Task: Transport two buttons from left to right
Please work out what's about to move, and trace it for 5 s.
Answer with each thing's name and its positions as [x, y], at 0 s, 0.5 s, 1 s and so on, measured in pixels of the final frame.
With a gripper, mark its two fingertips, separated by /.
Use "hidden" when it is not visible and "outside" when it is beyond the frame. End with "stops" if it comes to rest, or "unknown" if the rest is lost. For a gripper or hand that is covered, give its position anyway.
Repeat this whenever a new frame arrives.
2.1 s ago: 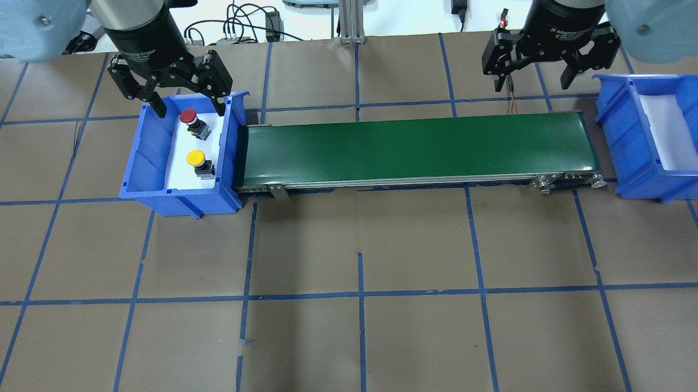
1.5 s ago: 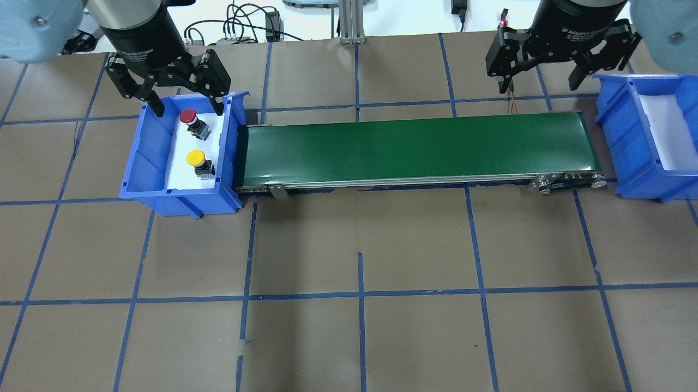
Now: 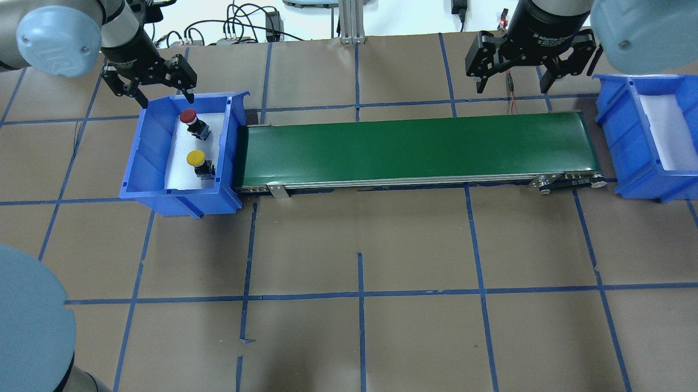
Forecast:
red push button: [194, 123] [194, 123] [194, 123] [194, 123] [195, 122] [191, 109] [197, 100] [250, 119] [269, 129] [280, 137] [284, 142]
robot's left gripper: [147, 104]/[189, 99] [163, 103]/[201, 99] [173, 115]/[209, 116] [178, 122]/[208, 124] [186, 121]/[202, 122] [183, 106]/[198, 107] [185, 89]/[201, 92] [243, 113]/[257, 122] [264, 121]/[273, 134] [275, 127]/[280, 141] [279, 128]/[288, 150]
robot's right gripper: [481, 89]/[539, 89] [480, 89]/[537, 89] [478, 95]/[535, 95] [471, 99]/[528, 98] stops

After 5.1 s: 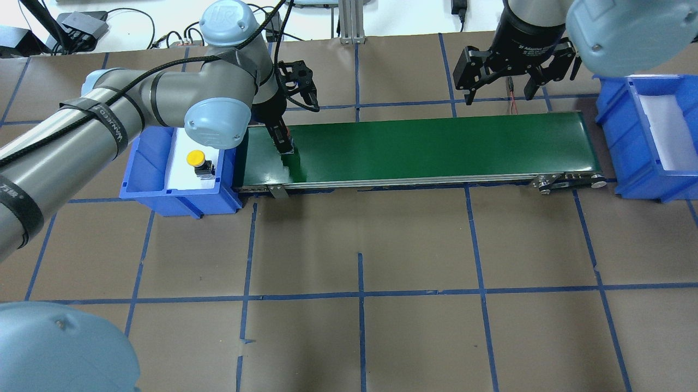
red push button: [285, 143] [292, 139] [297, 138] [303, 138] [309, 137] [313, 137] [319, 137] [325, 137] [330, 136] [337, 136] [343, 136]
yellow push button: [201, 163] [201, 163] [201, 163] [201, 163] [201, 163] [201, 163] [199, 161] [192, 141] [202, 109] [250, 109] [265, 119]
robot's left gripper: [278, 125]/[288, 149] [243, 96]/[264, 126] [176, 98]/[211, 114] [149, 129]/[188, 130] [165, 155]/[205, 147] [176, 163]/[211, 154] [189, 163]/[206, 158] [180, 143]/[197, 139] [193, 109]/[210, 107] [241, 108]/[259, 107] [271, 121]/[288, 120]
robot's right gripper: [469, 101]/[523, 96] [471, 104]/[524, 95] [502, 105]/[548, 87] [544, 114]/[579, 87] [540, 129]/[558, 95] [531, 124]/[542, 86] [528, 127]/[532, 89] [527, 128]/[530, 90] stops

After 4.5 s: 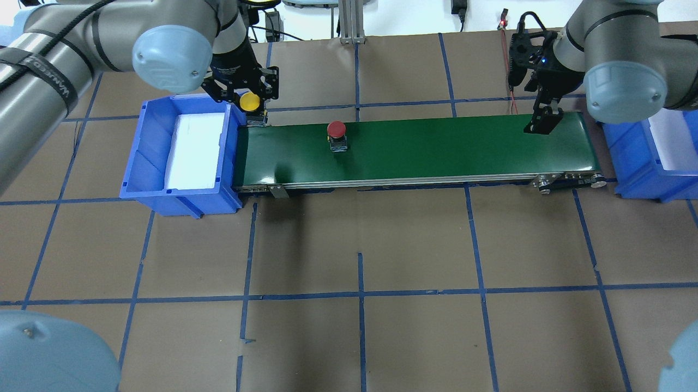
red push button: [337, 136] [343, 136] [349, 135] [355, 135] [361, 135] [368, 135] [374, 135] [379, 135] [385, 135] [392, 134] [398, 134]
yellow push button: [253, 109] [266, 119] [279, 130] [288, 137] [295, 138] [301, 138] [306, 138] [311, 137] [318, 137] [325, 136] [331, 136]
robot's left gripper: [244, 109]/[261, 108] [272, 122]/[288, 121] [275, 130]/[292, 129] [273, 134]/[295, 132] [250, 117]/[291, 113] [192, 115]/[238, 109] [173, 118]/[224, 111] [160, 111]/[213, 104] [156, 105]/[211, 98] [161, 116]/[215, 109] [160, 121]/[214, 114]
robot's right gripper: [528, 129]/[529, 91] [523, 133]/[527, 94] [520, 142]/[522, 105] [524, 139]/[519, 103] stops

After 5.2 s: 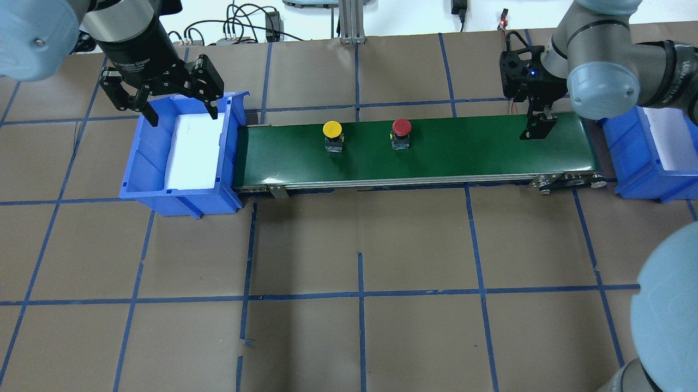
red push button: [400, 134] [407, 134] [412, 133] [418, 133] [424, 132] [430, 132] [437, 132] [444, 132] [451, 132] [456, 132] [464, 131]
yellow push button: [333, 136] [339, 136] [344, 135] [349, 135] [356, 135] [362, 135] [369, 134] [376, 134] [383, 134] [389, 134] [396, 134]

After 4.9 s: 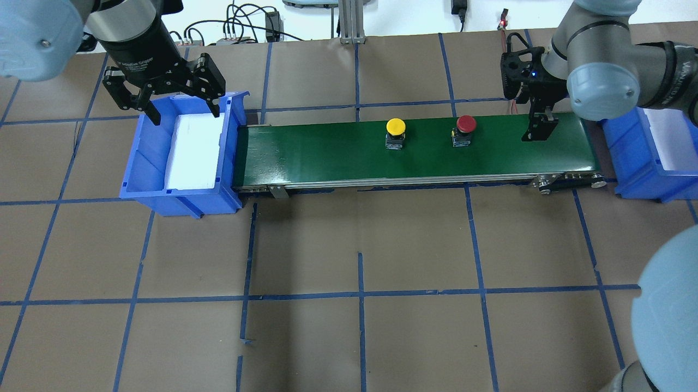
red push button: [464, 131] [470, 131] [477, 130] [484, 130] [490, 130] [497, 129] [504, 128] [511, 128] [517, 127] [546, 112] [583, 92]
yellow push button: [395, 134] [401, 133] [409, 133] [415, 132] [422, 132] [428, 132] [435, 132] [442, 131] [449, 131] [455, 130] [462, 130]
robot's right gripper: [526, 138]/[521, 104] [525, 140]/[520, 105] [526, 138]/[521, 104] [525, 142]/[519, 108] [523, 143]/[518, 110] [522, 144]/[517, 110] [523, 144]/[518, 110] [524, 144]/[518, 110] [523, 144]/[518, 111] [522, 139]/[519, 121] [533, 119]/[530, 105]

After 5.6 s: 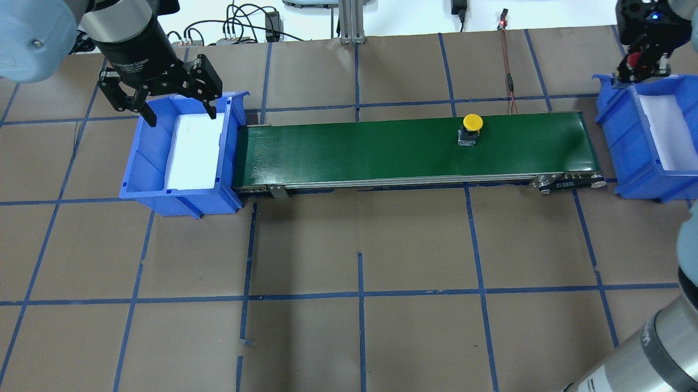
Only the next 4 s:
red push button: [629, 68] [655, 76] [678, 114] [679, 119] stops
yellow push button: [470, 130] [474, 129] [484, 128] [490, 128] [496, 128] [502, 128] [509, 127] [516, 127] [522, 127]
robot's right gripper: [623, 80]/[621, 66] [670, 93]/[666, 80] [678, 122]/[674, 109] [682, 135]/[674, 114] [691, 120]/[675, 86] [636, 98]/[618, 64] [578, 119]/[564, 86] [559, 135]/[549, 103] [557, 142]/[548, 109]

